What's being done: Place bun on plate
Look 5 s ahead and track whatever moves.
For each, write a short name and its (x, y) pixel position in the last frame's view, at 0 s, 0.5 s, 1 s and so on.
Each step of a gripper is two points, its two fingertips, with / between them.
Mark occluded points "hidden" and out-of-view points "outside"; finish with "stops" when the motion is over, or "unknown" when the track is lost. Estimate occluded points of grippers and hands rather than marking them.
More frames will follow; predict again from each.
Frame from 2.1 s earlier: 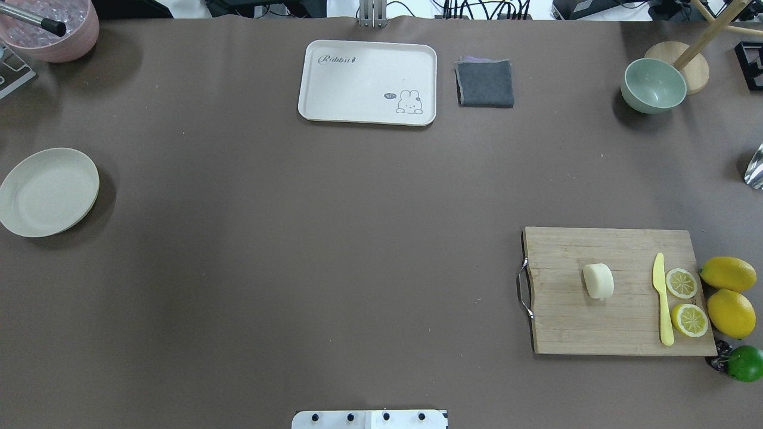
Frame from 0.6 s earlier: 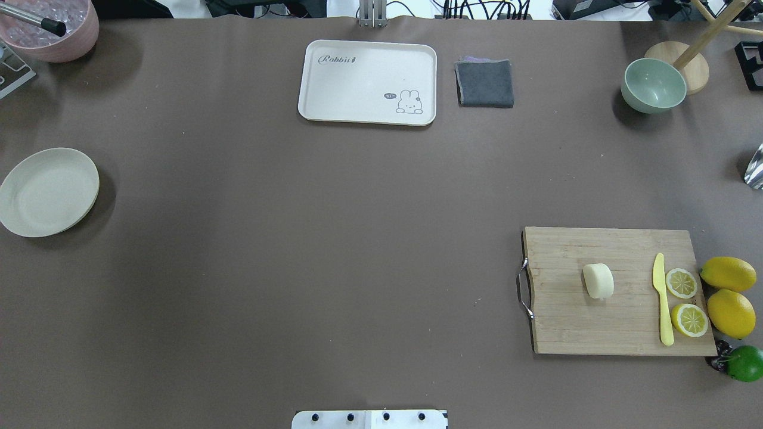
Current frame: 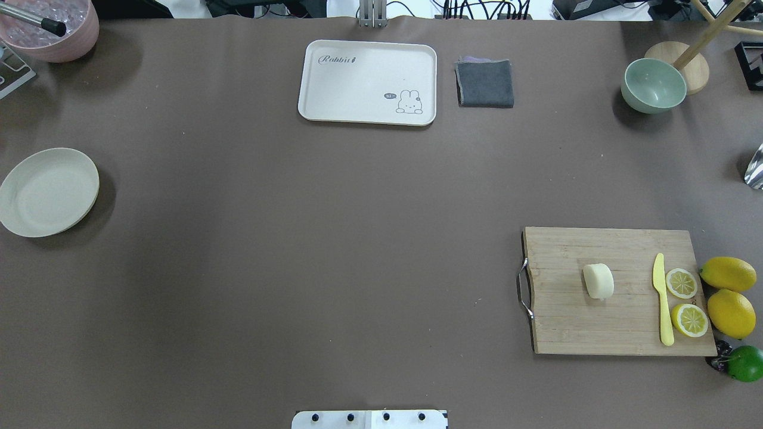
round cream plate: (48, 192) (48, 192) (48, 192) (48, 192) (48, 192) (48, 192) (52, 190) (67, 167) (121, 122) (250, 135) (341, 190)
robot's left gripper: outside outside outside outside/(15, 167) (2, 174)/(31, 182) (0, 177)/(28, 185) (16, 178)/(19, 179) (20, 153)/(22, 153) (67, 117)/(68, 117) (202, 135)/(204, 134) (295, 192)/(297, 192)

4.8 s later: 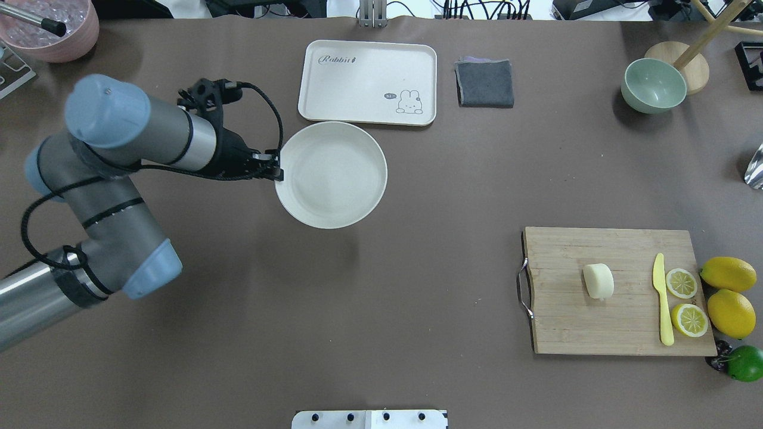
round cream plate: (331, 174) (363, 225) (367, 233) stops
robot's left gripper: (276, 173)/(278, 173) (314, 225)/(316, 225) (314, 231)/(335, 230) (253, 154)/(293, 149) (85, 59)/(127, 60) outside/(41, 27) outside/(22, 29) outside/(17, 32) stops
robot's right gripper: (751, 76)/outside (747, 75)/outside (740, 76)/outside (727, 81)/outside (632, 129)/(672, 122) (565, 206)/(606, 197) (549, 256)/(593, 247) (571, 264)/(616, 257) (585, 276)/(631, 268) (580, 287)/(625, 278) (588, 286)/(606, 282)

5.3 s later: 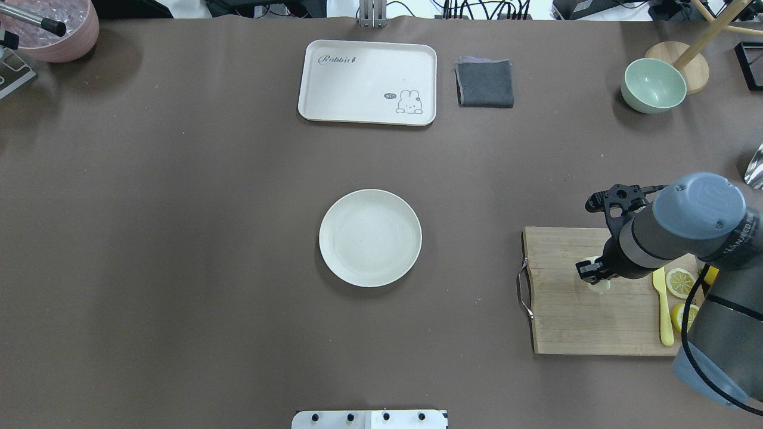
white bun: (597, 273) (538, 224) (453, 213) (413, 249) (394, 253) (372, 252) (366, 249) (361, 247) stops
robot's left gripper: outside/(15, 44) outside/(33, 56) (13, 61)/(56, 69) (18, 59)/(61, 68) (17, 62)/(61, 68) (13, 67)/(58, 72) (15, 66)/(59, 71) (17, 64)/(61, 70) outside/(0, 33) outside outside
robot's right gripper: (589, 277)/(599, 275) (539, 231)/(546, 230) (454, 217)/(458, 216) (411, 253)/(416, 251) (383, 263)/(387, 261) (362, 257)/(376, 251) (348, 248)/(387, 231) (362, 211)/(404, 196) (438, 147)/(480, 140) (546, 80)/(590, 73) (659, 51)/(705, 43)

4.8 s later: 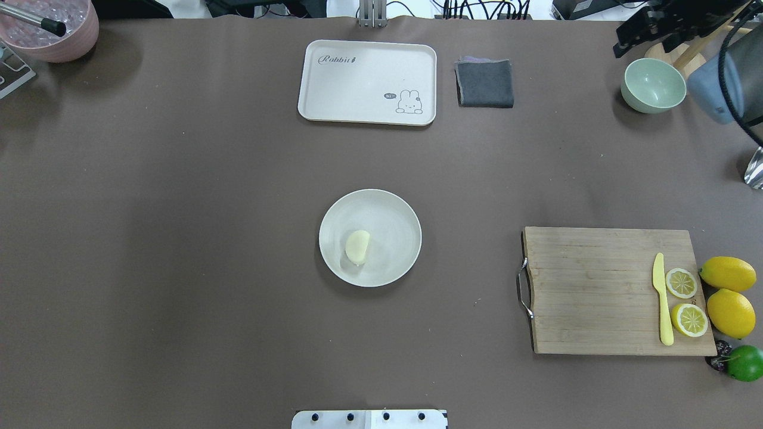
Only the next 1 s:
robot's right gripper: (622, 53)/(669, 47) (724, 62)/outside (756, 79)/outside

